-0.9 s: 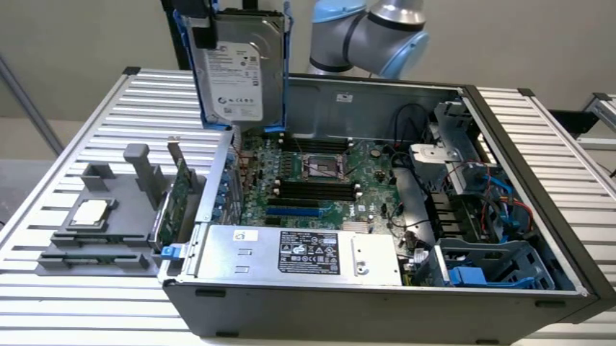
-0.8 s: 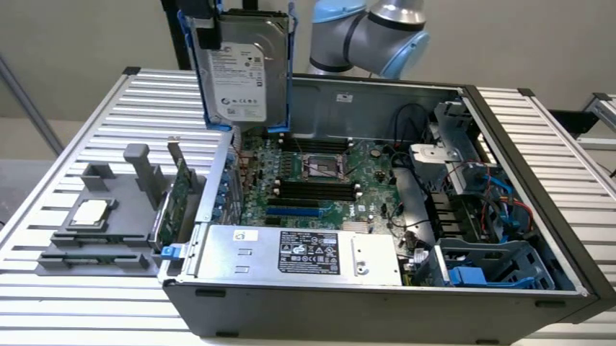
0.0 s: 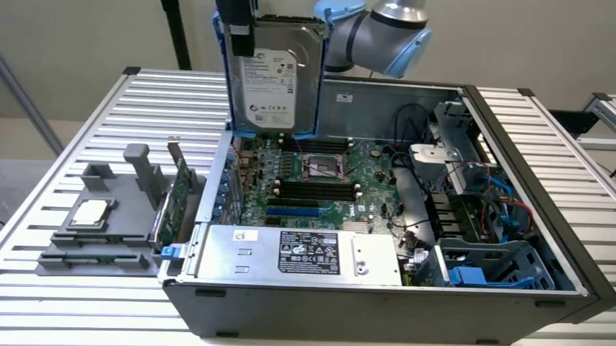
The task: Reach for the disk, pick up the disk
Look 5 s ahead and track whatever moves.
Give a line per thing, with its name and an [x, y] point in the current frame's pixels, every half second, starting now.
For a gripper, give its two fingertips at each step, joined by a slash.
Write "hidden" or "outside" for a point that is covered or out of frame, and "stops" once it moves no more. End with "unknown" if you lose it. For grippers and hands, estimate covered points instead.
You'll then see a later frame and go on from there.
hard drive in blue caddy: [274, 78] [291, 83] [307, 89] [322, 94] [342, 101] [361, 108] [381, 115] [401, 122] [422, 128] [445, 134] [469, 140]
gripper: [248, 45]/[246, 56] [265, 50]/[264, 62] [280, 55]/[280, 68] [297, 61]/[297, 74] [314, 67]/[315, 80] [332, 73]/[335, 87] [352, 79]/[355, 94] [371, 86]/[376, 101] [393, 92]/[398, 108] [416, 99]/[422, 115] [439, 106]/[447, 123]

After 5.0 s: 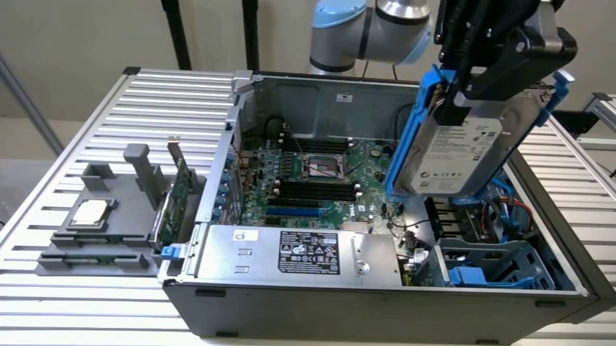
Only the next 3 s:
hard drive in blue caddy: [469, 140] [492, 148] [510, 155] [522, 163] [533, 172] [545, 180] [554, 186]
gripper: [439, 106]/[447, 123] [464, 113]/[473, 131] [490, 121]/[501, 139] [517, 129]/[530, 148] [531, 138]/[545, 159] [536, 147]/[550, 169] [539, 151]/[554, 172]

